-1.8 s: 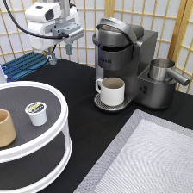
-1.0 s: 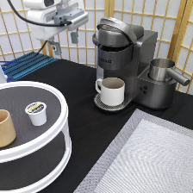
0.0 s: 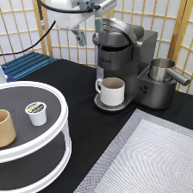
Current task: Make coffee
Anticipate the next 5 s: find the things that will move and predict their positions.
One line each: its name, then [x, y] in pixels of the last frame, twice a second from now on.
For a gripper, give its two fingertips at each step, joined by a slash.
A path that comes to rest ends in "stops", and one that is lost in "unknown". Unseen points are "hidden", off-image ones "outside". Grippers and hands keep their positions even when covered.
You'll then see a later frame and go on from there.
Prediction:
coffee machine lid with silver handle: [116, 32] [116, 32] [117, 29] [118, 25] [119, 23] [120, 21] stops

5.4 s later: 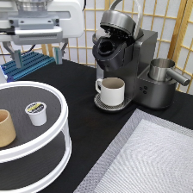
white coffee pod: [36, 114] [36, 114] [36, 114] [36, 114] [36, 114] [35, 113] [33, 112] [32, 111] [31, 105] [40, 86] [62, 69]
gripper: outside outside outside outside/[9, 0] [19, 6]/[15, 11] [24, 14]/[23, 20] [26, 18]/[25, 24] [26, 18]/[25, 24] [24, 17]/[24, 17] [27, 2]/[27, 2] outside

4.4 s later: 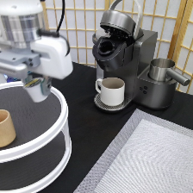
white coffee pod: [36, 90] [58, 72] [80, 55] [90, 38] [98, 29] [101, 32] [105, 36] [107, 40] [106, 43] stops
gripper: [25, 4]/[25, 5] outside outside outside outside outside outside outside outside outside outside

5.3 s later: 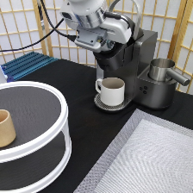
white coffee pod: [105, 44] [107, 45] [107, 45] [107, 45] [107, 45] [108, 45] [108, 45] [109, 45] [112, 46] [112, 47] [112, 47]
coffee machine lid with silver handle: [120, 21] [120, 21] [120, 22] [120, 22] [119, 22] [119, 22] [119, 22] [119, 24] [117, 28] [117, 31] [116, 32]
gripper: outside [122, 1]/[122, 1] outside/[126, 3] outside outside outside outside outside outside outside outside

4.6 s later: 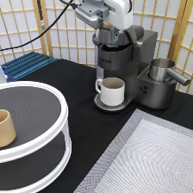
coffee machine lid with silver handle: [116, 32] [116, 32] [116, 31] [116, 31] [116, 31] [116, 32] [116, 34] [116, 37] [116, 39] stops
gripper: outside outside outside outside outside outside outside outside [115, 2]/[116, 10] [107, 12]/[107, 20] [102, 22]/[102, 29]

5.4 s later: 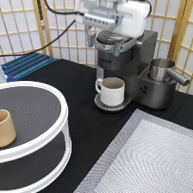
gripper: outside/[103, 5] outside outside outside outside outside outside outside outside outside outside

